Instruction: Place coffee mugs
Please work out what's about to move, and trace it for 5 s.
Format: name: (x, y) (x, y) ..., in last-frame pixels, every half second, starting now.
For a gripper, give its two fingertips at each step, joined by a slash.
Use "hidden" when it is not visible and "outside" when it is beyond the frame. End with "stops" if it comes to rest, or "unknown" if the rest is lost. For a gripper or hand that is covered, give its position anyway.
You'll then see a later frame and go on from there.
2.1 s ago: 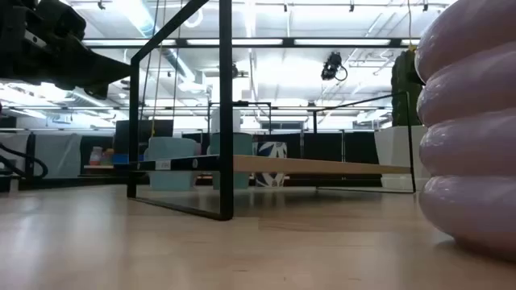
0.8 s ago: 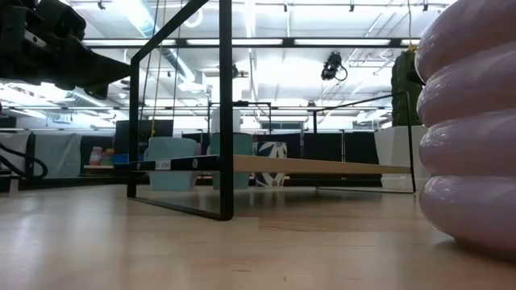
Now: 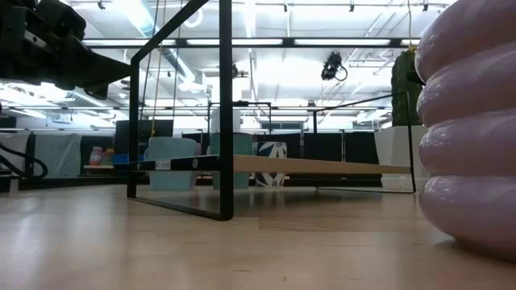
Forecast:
green speckled mug with brown base: hidden hidden hidden hidden hidden hidden hidden hidden hidden (432, 114) (399, 118)
robot's left gripper: (132, 73)/(132, 72) (134, 38)/(133, 37) (131, 16)/(130, 15) outside (140, 9)/(140, 9) (152, 23)/(152, 23) (152, 21)/(152, 20) (154, 28)/(154, 28) (155, 33)/(155, 33) (156, 37)/(156, 36) (156, 39)/(156, 38)
robot's right gripper: (411, 61)/(408, 72) (409, 66)/(407, 72) (411, 42)/(407, 53) (405, 8)/(401, 20) (390, 27)/(387, 37) (410, 46)/(402, 56) (490, 66)/(456, 83) outside/(490, 119) (478, 119)/(468, 120) (421, 93)/(414, 93) (377, 95)/(372, 94)

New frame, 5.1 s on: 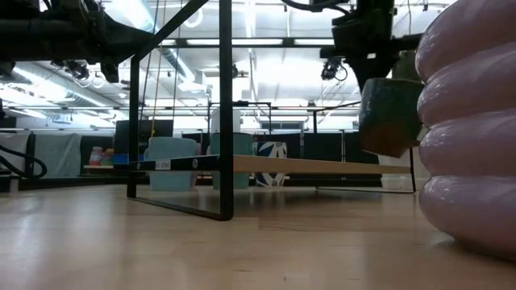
green speckled mug with brown base: (393, 118) (385, 129) (383, 129) (379, 129) stops
robot's right gripper: (372, 96)/(367, 96) (367, 106)/(360, 105) (362, 107)/(354, 107) (359, 108)/(345, 106) (352, 97)/(341, 94) (372, 72)/(372, 75) (406, 70)/(409, 72) (426, 92)/(429, 94) (423, 107)/(426, 109) (419, 109)/(421, 110) (424, 109)/(427, 109)

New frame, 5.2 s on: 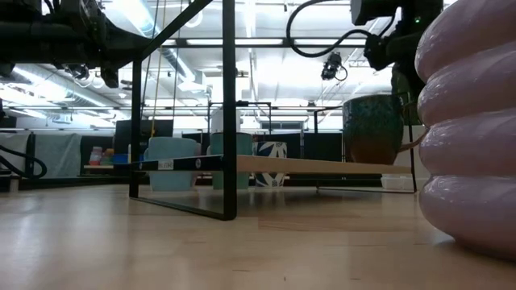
robot's left gripper: (156, 45)/(156, 44) (156, 45)/(156, 44) (156, 45)/(156, 44) (156, 44)/(156, 43) (156, 37)/(156, 37) (183, 53)/(183, 53) (222, 75)/(222, 75) (232, 101)/(234, 100) (243, 116)/(249, 113) (238, 135)/(245, 135) (236, 139)/(240, 139)
robot's right gripper: (426, 106)/(429, 107) (430, 102)/(433, 103) (427, 102)/(431, 103) (418, 87)/(421, 89) (397, 58)/(400, 63) (383, 60)/(384, 63) (378, 48)/(377, 50) (375, 36)/(375, 37) (391, 37)/(391, 36) stops

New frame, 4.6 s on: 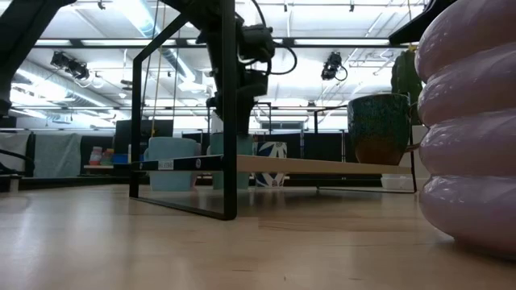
teal mug: (231, 161) (230, 161) (230, 148) (264, 111) (303, 121) (310, 128) (312, 131) (316, 132) stops
robot's left gripper: (237, 137)/(244, 138) (237, 142)/(240, 142) (236, 134)/(236, 134) (277, 79)/(278, 78) (311, 94)/(311, 94) (316, 104)/(317, 103) (318, 110)/(319, 110) (322, 107)/(325, 106) (325, 101)/(329, 99) (304, 81)/(303, 81) (299, 99)/(296, 102)

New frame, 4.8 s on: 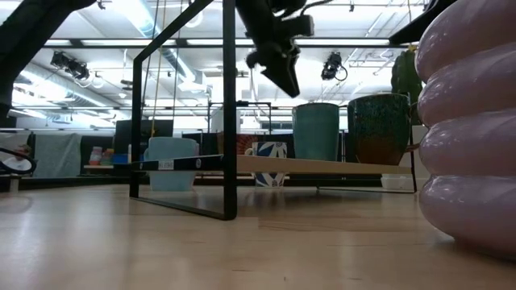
blue and white leaf-pattern mug: (268, 164) (268, 164) (268, 164) (268, 164) (268, 164) (265, 164) (252, 149) (246, 125) (260, 127) (274, 128) (283, 129)
robot's left gripper: (299, 95)/(297, 97) (305, 104)/(302, 107) (299, 90)/(297, 93) (275, 110)/(274, 111) (268, 134)/(268, 134) (265, 147)/(264, 147) (254, 127)/(254, 127) (249, 95)/(249, 95) (276, 97)/(276, 97) (272, 108)/(272, 108) (275, 108)/(273, 108)

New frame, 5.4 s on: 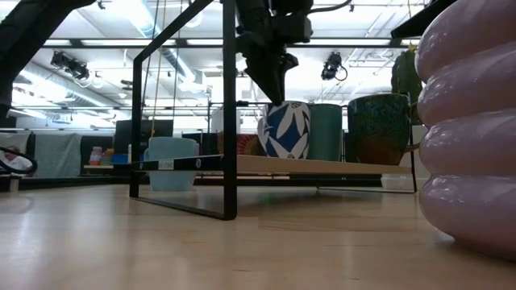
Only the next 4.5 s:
light blue mug: (172, 164) (172, 164) (172, 164) (172, 164) (171, 164) (171, 164) (177, 158) (191, 145) (203, 122) (231, 116)
robot's left gripper: (281, 106)/(279, 106) (271, 99)/(269, 99) (233, 86)/(231, 85) (192, 120)/(193, 119) (191, 137)/(196, 139) (180, 151)/(185, 152) (184, 150)/(184, 150) (193, 133)/(193, 133) (208, 100)/(208, 100) (243, 88)/(243, 87)

